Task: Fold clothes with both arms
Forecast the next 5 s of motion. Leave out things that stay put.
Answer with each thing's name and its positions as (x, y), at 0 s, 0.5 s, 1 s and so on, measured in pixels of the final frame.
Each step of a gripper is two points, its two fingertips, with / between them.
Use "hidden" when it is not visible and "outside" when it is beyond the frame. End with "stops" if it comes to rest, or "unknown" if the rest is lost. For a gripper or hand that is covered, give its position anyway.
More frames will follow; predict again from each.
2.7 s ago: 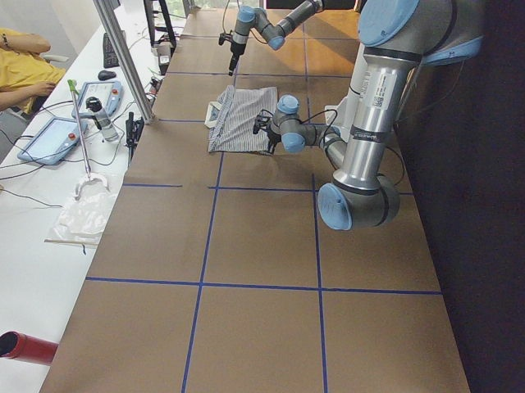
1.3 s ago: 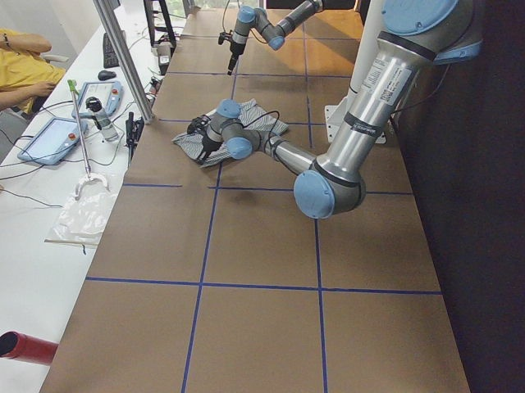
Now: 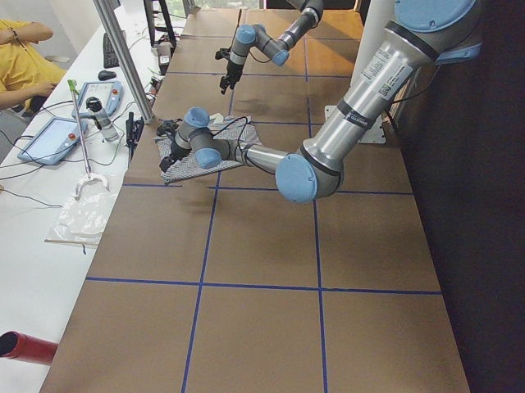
striped shirt: (207, 147) (207, 147) (208, 146) (212, 142) (216, 137) (221, 133) (229, 126) (235, 121) stops
robot's left gripper: (164, 171)/(179, 161) (166, 169)/(181, 159) (167, 169)/(182, 158) (168, 169)/(182, 158) (169, 168)/(183, 157) (174, 165)/(188, 154) (176, 165)/(190, 153) (179, 163)/(192, 152) stops
robot's right gripper: (223, 95)/(232, 90) (216, 111)/(224, 108) (215, 117)/(224, 113) (218, 117)/(221, 116) (220, 112)/(221, 112) (238, 101)/(239, 101) (251, 96)/(252, 96) (253, 95)/(254, 95) (254, 93)/(260, 89) (268, 98)/(274, 89) (282, 107)/(284, 95)

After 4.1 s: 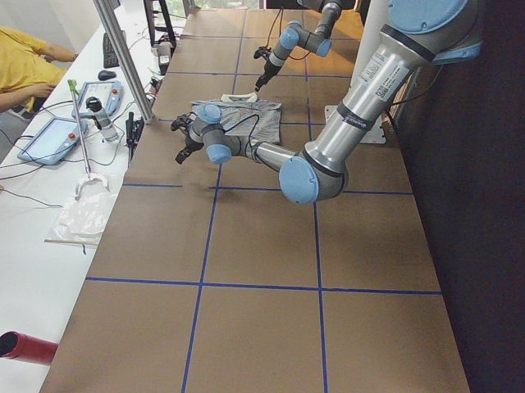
robot's right gripper: (257, 92)/(263, 86) (273, 101)/(278, 91) (283, 108)/(284, 97) (282, 109)/(281, 100) (281, 108)/(278, 100) (281, 110)/(277, 102) (281, 111)/(278, 104) (282, 111)/(279, 105) (281, 110)/(279, 106) (279, 107)/(279, 107) (278, 103)/(278, 103)

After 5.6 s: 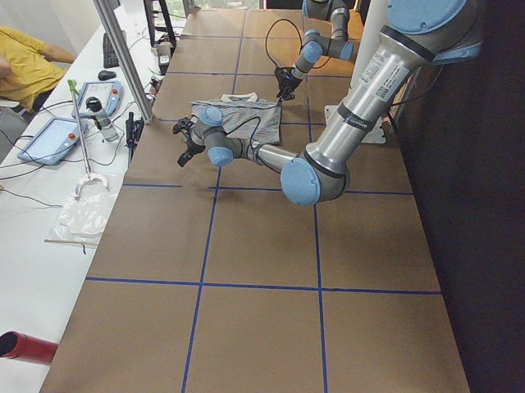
robot's right gripper: (280, 103)/(278, 99) (280, 105)/(276, 94) (279, 106)/(275, 97) (278, 107)/(275, 101) (276, 104)/(275, 103) (275, 101)/(275, 101) (278, 95)/(278, 95) (285, 98)/(284, 93) (277, 98)/(276, 86) (266, 99)/(265, 92) (263, 106)/(262, 99)

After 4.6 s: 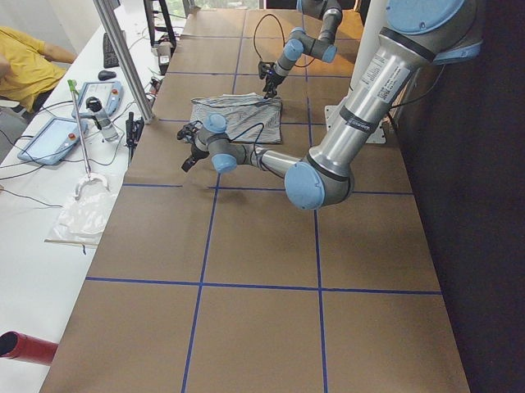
robot's left gripper: (186, 171)/(199, 159) (186, 171)/(199, 160) (186, 172)/(199, 160) (186, 171)/(199, 160) (186, 171)/(199, 159) (187, 170)/(199, 159) (187, 163)/(200, 152) (187, 158)/(200, 146) (190, 157)/(203, 145) (199, 148)/(210, 135) (230, 129)/(236, 111)
robot's right gripper: (265, 100)/(265, 92) (263, 107)/(262, 100) (262, 103)/(262, 103) (262, 98)/(261, 98) (263, 97)/(262, 95) (255, 93)/(253, 82) (238, 97)/(239, 85) (234, 101)/(235, 88) (231, 94)/(231, 81) (233, 82)/(233, 70) (247, 65)/(249, 59)

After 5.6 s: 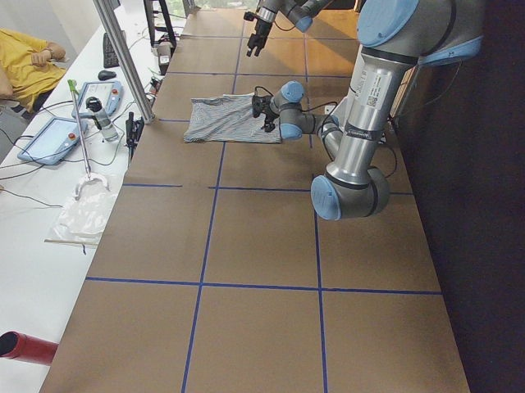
robot's left gripper: (262, 129)/(261, 111) (272, 139)/(270, 128) (275, 141)/(273, 130) (276, 142)/(274, 132) (280, 142)/(278, 132) (279, 137)/(279, 137) (277, 135)/(277, 135) (275, 134)/(275, 133) (272, 133)/(272, 132) stops
robot's right gripper: (248, 58)/(256, 57) (248, 59)/(255, 58) (248, 59)/(255, 59) (248, 59)/(256, 59) (249, 59)/(256, 59) (249, 59)/(256, 59) (251, 64)/(260, 64) (260, 79)/(268, 77) (266, 94)/(275, 90) (266, 102)/(274, 97) (271, 106)/(279, 101)

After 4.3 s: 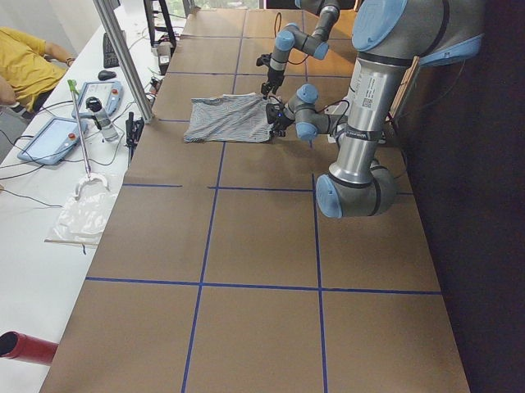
striped shirt: (232, 119) (232, 119) (232, 119) (231, 119) (231, 119) (232, 118) (234, 118) (239, 117) (262, 118) (265, 120) (263, 122)
robot's left gripper: (272, 133)/(272, 132) (271, 132)/(271, 132) (271, 131)/(271, 131) (271, 131)/(271, 131) (271, 132)/(271, 131) (271, 131)/(271, 131) (273, 128)/(273, 128) (285, 105)/(285, 105) (298, 92)/(298, 92) (272, 103)/(272, 103) (251, 113)/(251, 112)
robot's right gripper: (265, 100)/(274, 95) (269, 105)/(277, 100) (273, 107)/(280, 102) (273, 110)/(278, 106) (272, 110)/(277, 107) (275, 105)/(276, 104) (275, 104)/(276, 103) (283, 89)/(284, 89) (296, 72)/(297, 71) (284, 82)/(285, 82) (265, 92)/(266, 92)

